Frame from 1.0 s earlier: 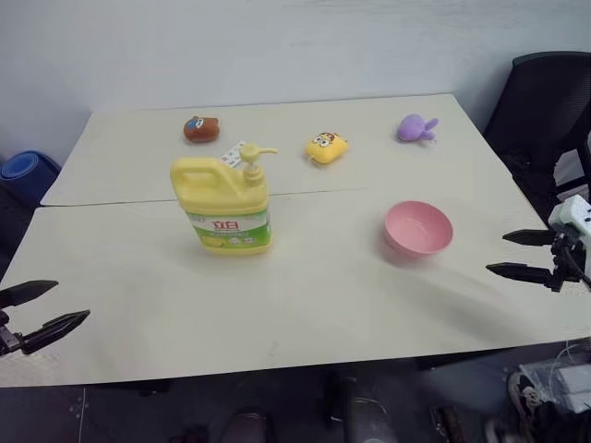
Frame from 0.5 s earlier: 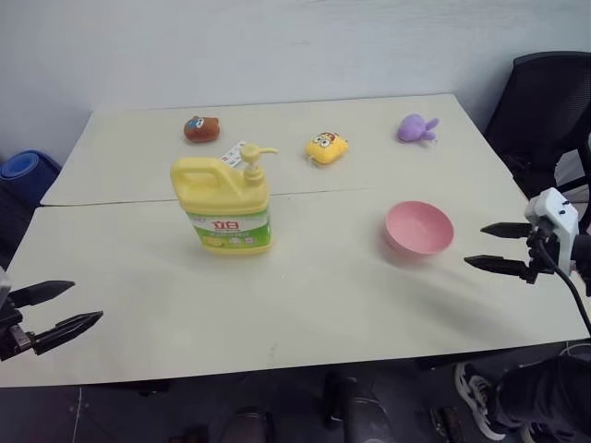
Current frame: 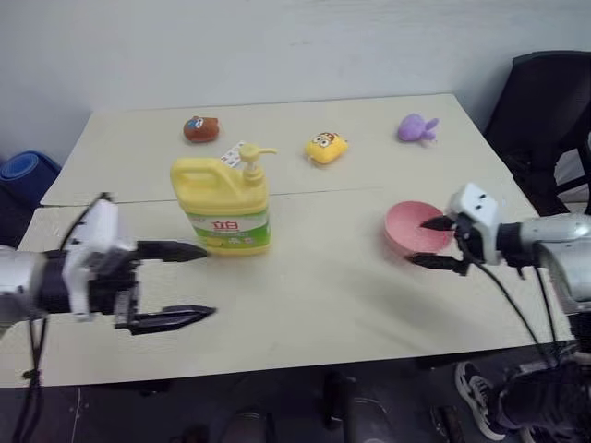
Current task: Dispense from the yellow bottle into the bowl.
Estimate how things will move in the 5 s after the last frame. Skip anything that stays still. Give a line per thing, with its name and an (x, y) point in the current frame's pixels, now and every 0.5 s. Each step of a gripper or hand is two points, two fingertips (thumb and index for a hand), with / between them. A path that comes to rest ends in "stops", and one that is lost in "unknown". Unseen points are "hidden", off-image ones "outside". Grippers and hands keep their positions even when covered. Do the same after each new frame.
pink bowl: (418, 230) (418, 230) (416, 230) (394, 179) (284, 149) (278, 153) (272, 150) (282, 150) stops
yellow pump bottle: (225, 203) (225, 203) (225, 203) (221, 203) (221, 201) (211, 203) (209, 202) (211, 201) stops
left gripper: (209, 253)/(217, 310) (256, 239)/(260, 296) (262, 232)/(265, 290) (218, 172)/(234, 226) (211, 122)/(220, 139) (229, 136)/(231, 141) (233, 127)/(235, 132) (231, 128)/(233, 133) (236, 132)/(238, 137) (242, 135)/(244, 140) (246, 136)/(248, 140)
right gripper: (419, 224)/(404, 258) (402, 235)/(384, 259) (400, 243)/(394, 253) (386, 198)/(379, 208) (289, 172)/(284, 186) (290, 170)/(286, 189) (287, 167)/(284, 186) (295, 169)/(293, 187) stops
human hand: outside outside outside outside outside outside (574, 217)/(570, 226) (567, 212)/(561, 221) stops

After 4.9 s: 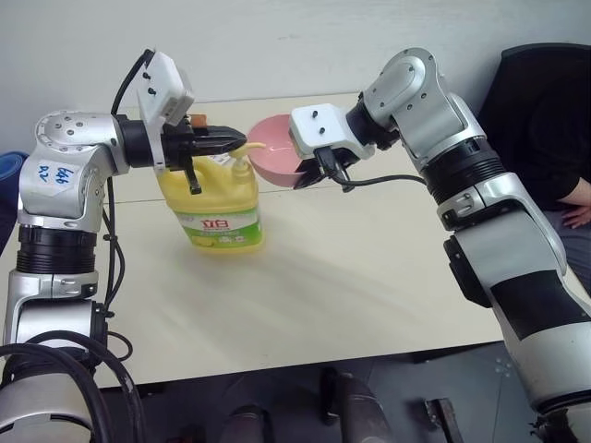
left gripper: (246, 136)/(248, 140) (247, 136)/(248, 140) (249, 134)/(251, 138) (252, 141)/(254, 146) (256, 147)/(257, 151) (244, 96)/(247, 102) (244, 113)/(247, 119) (245, 130)/(247, 135) (249, 137)/(251, 141) (252, 143)/(254, 147) (244, 129)/(248, 138)

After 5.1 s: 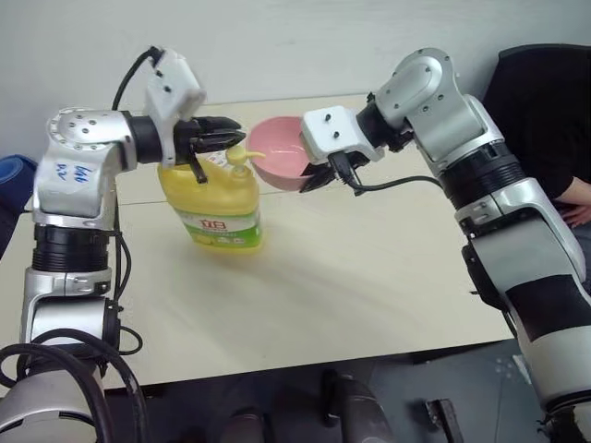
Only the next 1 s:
pink bowl: (284, 153) (339, 204) (351, 235)
left gripper: (242, 126)/(247, 136) (98, 119)/(128, 167) (104, 270)/(132, 318)
right gripper: (302, 174)/(299, 192) (350, 224)/(345, 238) (348, 258)/(347, 269)

